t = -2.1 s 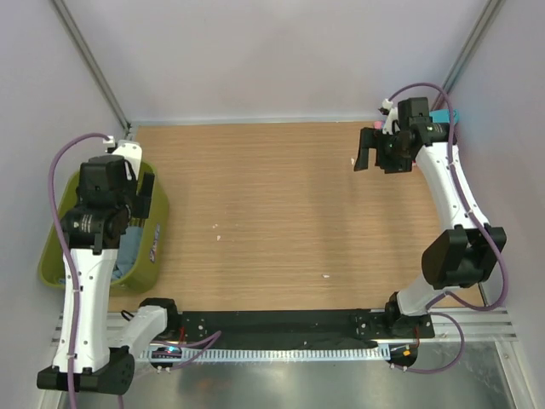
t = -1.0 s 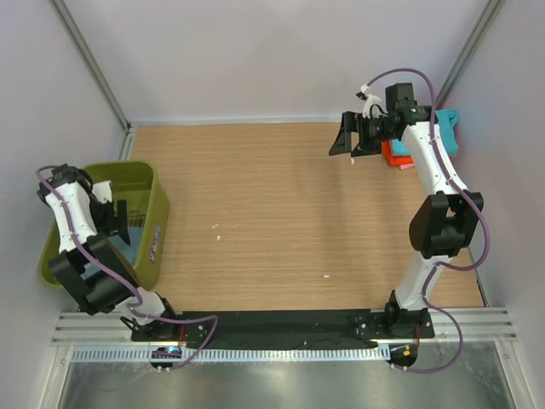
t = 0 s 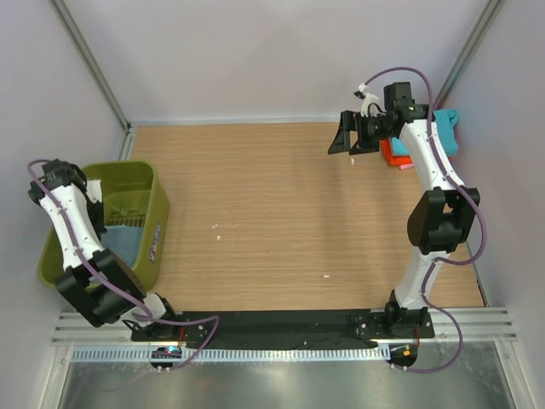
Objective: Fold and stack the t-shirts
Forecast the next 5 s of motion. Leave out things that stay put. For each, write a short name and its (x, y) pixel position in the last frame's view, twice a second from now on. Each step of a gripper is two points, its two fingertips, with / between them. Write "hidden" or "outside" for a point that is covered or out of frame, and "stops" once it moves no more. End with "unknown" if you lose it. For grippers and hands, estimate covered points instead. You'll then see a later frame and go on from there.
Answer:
grey-blue t-shirt: (111, 254) (111, 254) (111, 254) (124, 227) (153, 164) (237, 153) (347, 172) (347, 172) (347, 172) (346, 171) (338, 178)
robot's left gripper: (97, 248)/(97, 248) (96, 255)/(113, 252) (102, 266)/(112, 264) (96, 217)/(96, 217) (162, 106)/(162, 106) (242, 56)/(246, 58) (222, 145)/(240, 154) (214, 154)/(233, 161) (206, 152)/(226, 158) (207, 150)/(227, 156) (197, 145)/(218, 150)
robot's right gripper: (329, 152)/(348, 153) (328, 151)/(346, 152) (327, 150)/(345, 151) (327, 148)/(346, 149) (336, 147)/(358, 144) (343, 154)/(367, 149) (349, 155)/(372, 152) (333, 148)/(352, 142) (295, 163)/(309, 155) (310, 166)/(310, 166) (320, 112)/(320, 112)

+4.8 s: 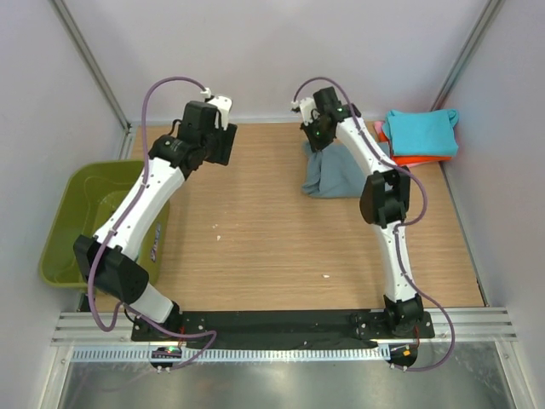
grey-blue t-shirt: (345, 170) (327, 192) (310, 213) (312, 217) (318, 219) (318, 219) (318, 219) (318, 219) (318, 219) (319, 215) (320, 210)
robot's left gripper: (205, 146)/(225, 152) (189, 143)/(211, 147) (192, 147)/(213, 151) (225, 173)/(243, 178) (235, 181)/(249, 187) (249, 223)/(259, 230) (255, 230)/(266, 239) (245, 241)/(255, 249) (236, 230)/(247, 238) (231, 218)/(243, 226) (241, 200)/(254, 207)
robot's right gripper: (313, 149)/(313, 149) (362, 43)/(363, 43) (333, 163)/(334, 163) (389, 201)/(389, 201) (370, 160)/(394, 160) (312, 141)/(326, 142) (290, 163)/(303, 164) (280, 168)/(291, 169) (284, 179)/(284, 179) (300, 145)/(300, 145) (319, 119)/(319, 119)

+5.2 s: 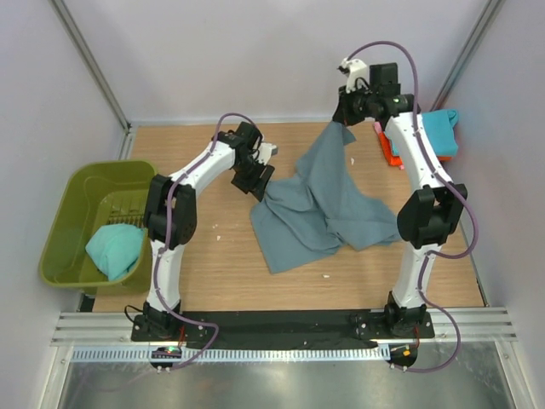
grey-blue t-shirt: (321, 209) (324, 203) (321, 180) (314, 146) (304, 169) (297, 180) (291, 191) (292, 204) stops
robot's left gripper: (249, 194)/(261, 200) (258, 206)/(260, 207) (228, 162)/(228, 162) (200, 160)/(200, 160) (212, 152)/(212, 152) (200, 115)/(200, 115) (203, 167)/(212, 174) (200, 178)/(217, 184) (211, 185)/(225, 188) (220, 196)/(233, 200) (221, 191)/(234, 195)
robot's right gripper: (335, 118)/(335, 118) (353, 115)/(353, 115) (376, 102)/(376, 102) (398, 92)/(398, 92) (376, 96)/(376, 96) (383, 76)/(383, 76) (356, 159)/(367, 155) (346, 126)/(356, 126) (320, 135)/(328, 135) (309, 142)/(318, 142) (309, 139)/(318, 138)

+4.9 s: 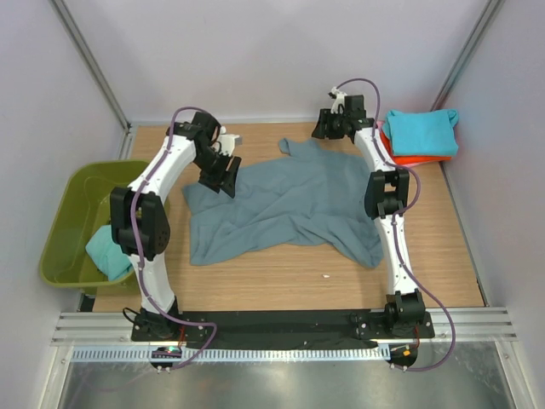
grey-blue t-shirt: (292, 205) (292, 205) (292, 205) (294, 202) (294, 202) (294, 202) (293, 200) (295, 187) (321, 156) (339, 204) (328, 235)
robot's left gripper: (221, 192)/(234, 196) (221, 192)/(234, 195) (220, 193)/(233, 196) (200, 177)/(215, 180) (181, 183)/(196, 185) (181, 189)/(191, 190) (185, 188)/(185, 188) (193, 139)/(193, 139) (179, 119)/(179, 119) (126, 151)/(126, 151) (106, 150)/(106, 150)
robot's right gripper: (310, 136)/(320, 136) (299, 142)/(305, 141) (307, 142)/(307, 142) (333, 121)/(333, 121) (332, 117)/(333, 117) (334, 117)/(334, 117) (337, 121)/(337, 121) (377, 96)/(377, 96) (417, 66)/(417, 66) (521, 132)/(522, 132) outside

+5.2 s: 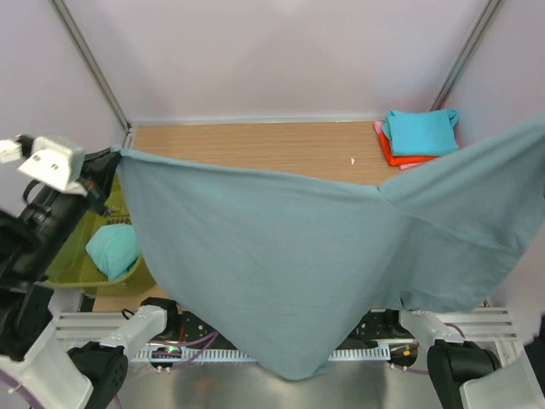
grey-blue t-shirt: (324, 244) (306, 240) (290, 236) (282, 228) (278, 212) (278, 212) (278, 213) (278, 222) (275, 227) (274, 231) (274, 232)
robot's left gripper: (121, 145)/(121, 145) (186, 162)/(186, 163) (203, 166)/(204, 166) (187, 153)/(187, 153) (183, 144)/(183, 144) (182, 148)/(182, 148) (182, 148)/(182, 148) (178, 168)/(178, 168) (172, 172)/(172, 172) (176, 184)/(177, 184) (175, 189)/(181, 190)
robot's right gripper: outside (397, 118)/(397, 118) (357, 121)/(357, 121) (336, 111)/(337, 111) (343, 94)/(344, 93) (351, 105)/(351, 105) (361, 105)/(362, 105) (367, 129)/(367, 129) (369, 153)/(369, 152) (368, 170)/(368, 169) (365, 183)/(365, 182)

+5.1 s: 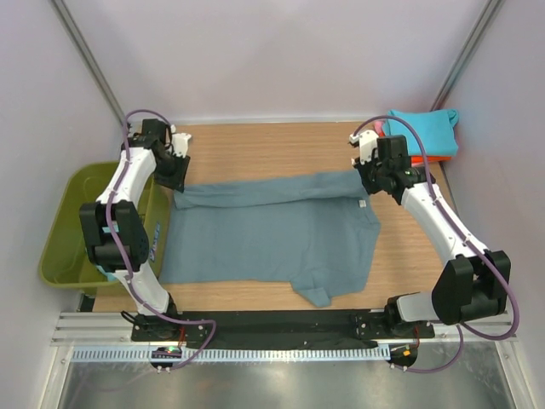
grey-blue t-shirt: (274, 232) (274, 232) (274, 232) (276, 231) (278, 230) (282, 218) (285, 205) stops
robot's left gripper: (175, 188)/(182, 190) (182, 152)/(193, 155) (201, 172)/(207, 174) (204, 179)/(210, 181) (205, 189)/(211, 190) (213, 175)/(219, 177) (209, 155)/(224, 161) (217, 178)/(230, 183) (223, 208)/(232, 210) stops
robot's right gripper: (364, 183)/(365, 182) (355, 160)/(364, 155) (344, 168)/(352, 165) (344, 187)/(356, 184) (348, 189)/(360, 186) (358, 168)/(370, 167) (359, 159)/(371, 158) (356, 149)/(368, 148) (332, 166)/(344, 164) (335, 194)/(348, 191) (333, 186)/(346, 182)

